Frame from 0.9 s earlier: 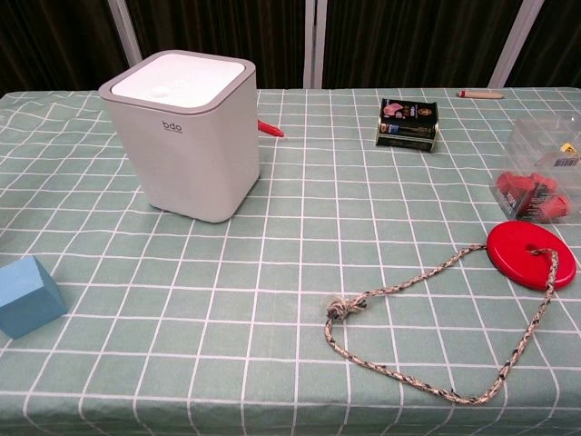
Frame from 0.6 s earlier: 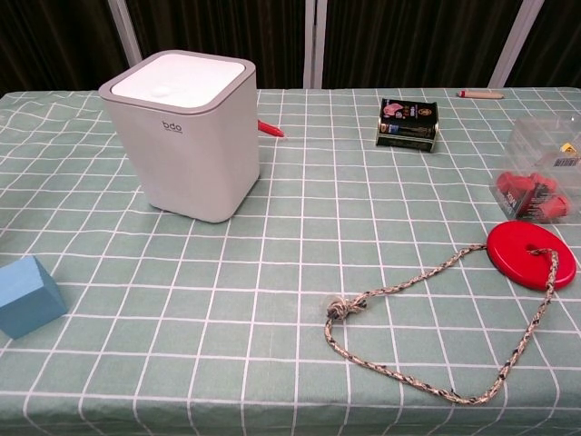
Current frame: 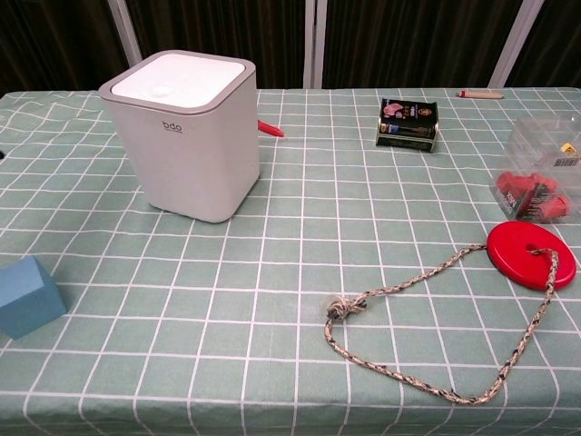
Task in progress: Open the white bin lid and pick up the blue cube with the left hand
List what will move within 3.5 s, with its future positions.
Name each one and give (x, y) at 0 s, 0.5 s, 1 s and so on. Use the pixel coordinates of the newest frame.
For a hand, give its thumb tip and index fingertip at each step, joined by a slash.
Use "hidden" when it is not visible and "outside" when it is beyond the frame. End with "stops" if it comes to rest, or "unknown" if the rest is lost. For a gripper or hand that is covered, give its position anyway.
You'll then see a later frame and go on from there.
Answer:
white bin lid: (179, 79) (179, 79) (180, 81) (201, 36) stops
blue cube: (26, 297) (26, 297) (26, 297) (26, 297) (26, 297) (25, 298) (9, 267) (15, 93)
left robot hand: outside (116, 166)/(171, 52) (123, 185)/(172, 88) (32, 145)/(54, 32) (5, 278)/(54, 192) (18, 329)/(56, 260) (23, 271)/(27, 238) outside

